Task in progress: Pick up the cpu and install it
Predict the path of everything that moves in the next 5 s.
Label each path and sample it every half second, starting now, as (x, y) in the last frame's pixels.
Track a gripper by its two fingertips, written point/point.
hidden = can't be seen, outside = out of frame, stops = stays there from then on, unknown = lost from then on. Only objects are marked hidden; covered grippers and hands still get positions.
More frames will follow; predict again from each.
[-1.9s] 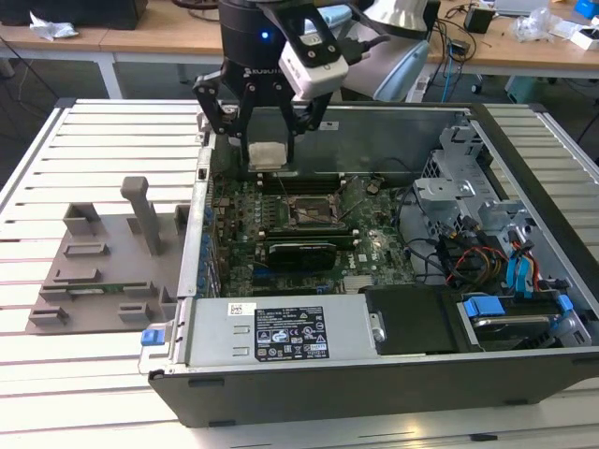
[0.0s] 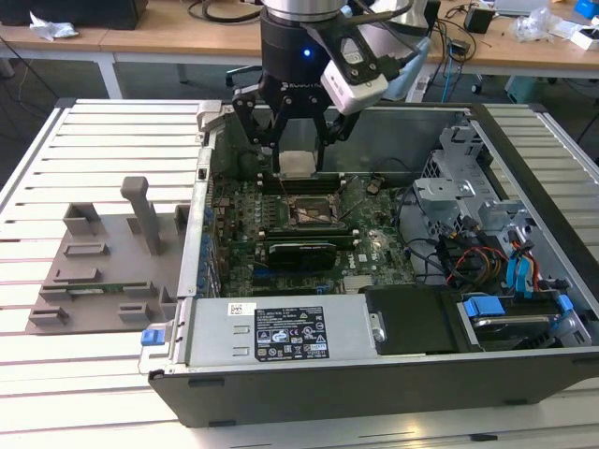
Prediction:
square silver CPU: (298, 165) (303, 167) (313, 172) (326, 180) (325, 179) (324, 179) (324, 181) (323, 183) (323, 185) (323, 186) (322, 190)
gripper: (314, 169)/(279, 171) (319, 171)/(284, 173) (328, 174)/(294, 176) (342, 184)/(309, 186) (340, 182)/(308, 184) (338, 181)/(307, 183) (337, 184)/(306, 186) (337, 187)/(306, 188) (336, 189)/(306, 191) stops

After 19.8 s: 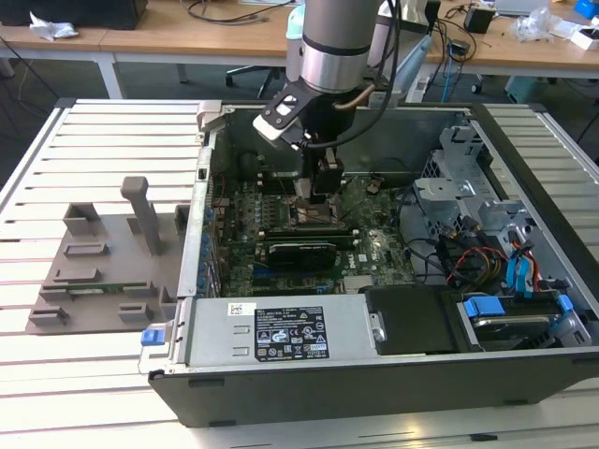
square silver CPU: (312, 188) (312, 188) (312, 189) (312, 190) (312, 191) (312, 192) (312, 194) (313, 195) (313, 197) (314, 200) (314, 203)
gripper: (315, 202)/(309, 182) (314, 202)/(309, 183) (314, 203)/(309, 183) (314, 204)/(310, 184) (315, 205)/(310, 185) (315, 206)/(310, 186) (315, 207)/(310, 187) (315, 209)/(310, 189) (315, 210)/(310, 191) (315, 213)/(311, 193) (316, 215)/(311, 196)

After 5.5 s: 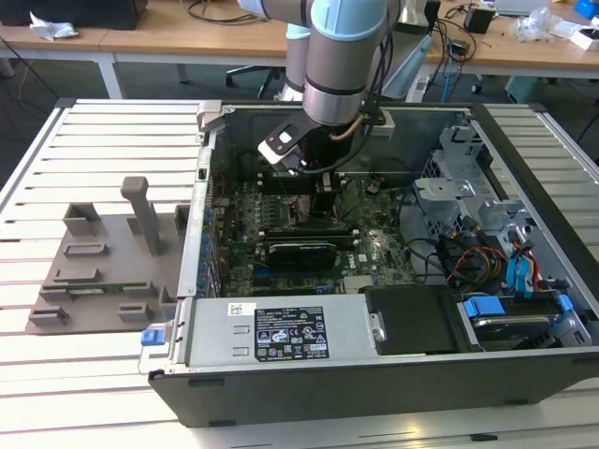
gripper: (314, 218)/(311, 199) (314, 221)/(311, 202) (314, 222)/(311, 203) (314, 223)/(311, 203) (314, 224)/(311, 201) (314, 223)/(310, 201) (313, 222)/(309, 200) (313, 216)/(310, 194) (312, 213)/(310, 198) (308, 211)/(308, 211) (317, 198)/(317, 197)

